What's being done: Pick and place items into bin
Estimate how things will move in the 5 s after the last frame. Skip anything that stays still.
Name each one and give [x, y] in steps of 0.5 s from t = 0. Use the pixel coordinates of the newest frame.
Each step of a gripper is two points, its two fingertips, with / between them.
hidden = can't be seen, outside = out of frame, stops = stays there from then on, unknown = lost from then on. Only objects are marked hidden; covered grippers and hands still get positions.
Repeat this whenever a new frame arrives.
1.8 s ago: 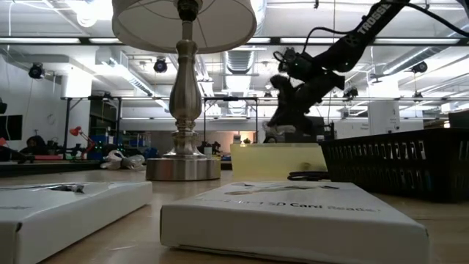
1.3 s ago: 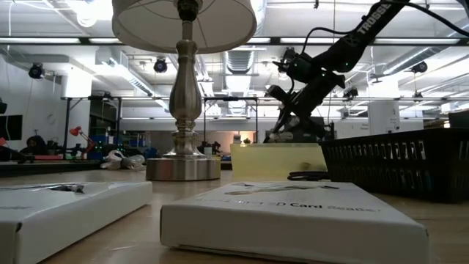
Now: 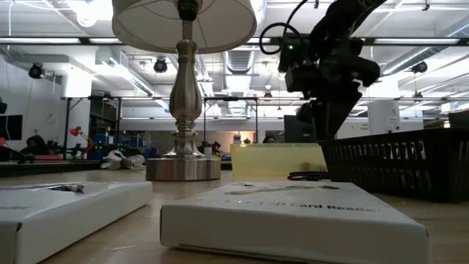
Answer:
black coiled cable: [315, 176] [315, 176] [316, 176] [303, 161] [274, 130] [274, 132] [274, 133] [275, 149] [276, 170] stops
robot's right gripper: [330, 134]/[321, 142] [347, 162]/[334, 168] [354, 178]/[342, 179] [342, 164]/[342, 164] [282, 128]/[282, 129] [253, 100]/[253, 101] [264, 125]/[264, 126] [263, 124]/[270, 131] [265, 78]/[271, 88] outside/[287, 7] outside

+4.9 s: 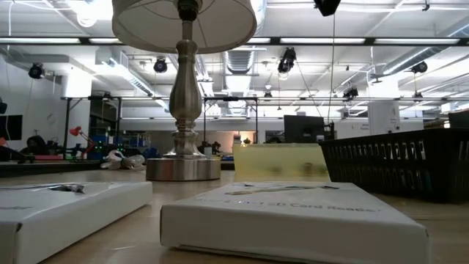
white card reader box: [292, 219] [292, 219] [292, 219] [292, 219] [292, 219] [292, 219] [313, 219] [327, 220] [307, 211] [265, 125] hidden
robot's right gripper: outside outside [246, 14]/[233, 25] [255, 89]/[232, 92] [265, 156]/[235, 153] [247, 175]/[217, 168] [261, 187]/[232, 181] [285, 210]/[273, 209] [282, 213]/[281, 213] [227, 52]/[227, 52] outside

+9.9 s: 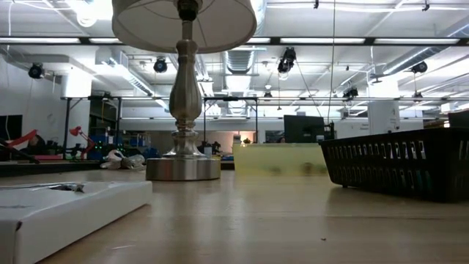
white card reader box: hidden hidden hidden hidden hidden [48, 7] [4, 31] hidden hidden hidden hidden

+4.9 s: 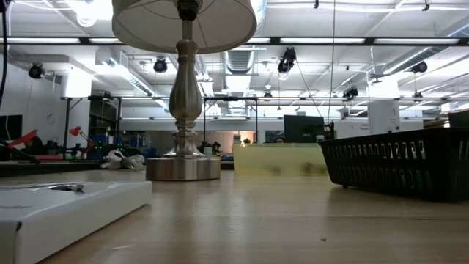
robot's left gripper: outside outside outside outside outside outside outside [84, 17]/outside [134, 99]/[196, 43] [88, 148]/[159, 113] [73, 213]/[156, 179]
robot's right gripper: outside outside outside outside outside outside [282, 18]/[270, 30] [367, 61]/[354, 65] [392, 73]/[376, 73] [390, 72]/[376, 73] [387, 72]/[373, 72]

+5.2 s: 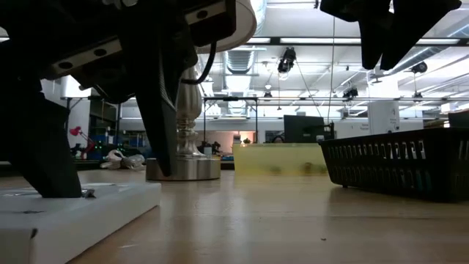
white card reader box: [62, 214] [59, 212] [55, 210] [53, 208] [55, 206] [57, 205] [56, 204] [53, 203] [53, 204] [46, 202] [59, 114]
robot's left gripper: [64, 226]/[147, 195] outside/[82, 253] outside [56, 184]/[73, 176] [68, 179]/[83, 169] [60, 192]/[87, 158] [33, 236]/[48, 228] outside outside [21, 219]/[21, 219] [38, 92]/[38, 92]
robot's right gripper: [383, 72]/[371, 72] [380, 72]/[370, 72] [373, 72]/[364, 71] stops

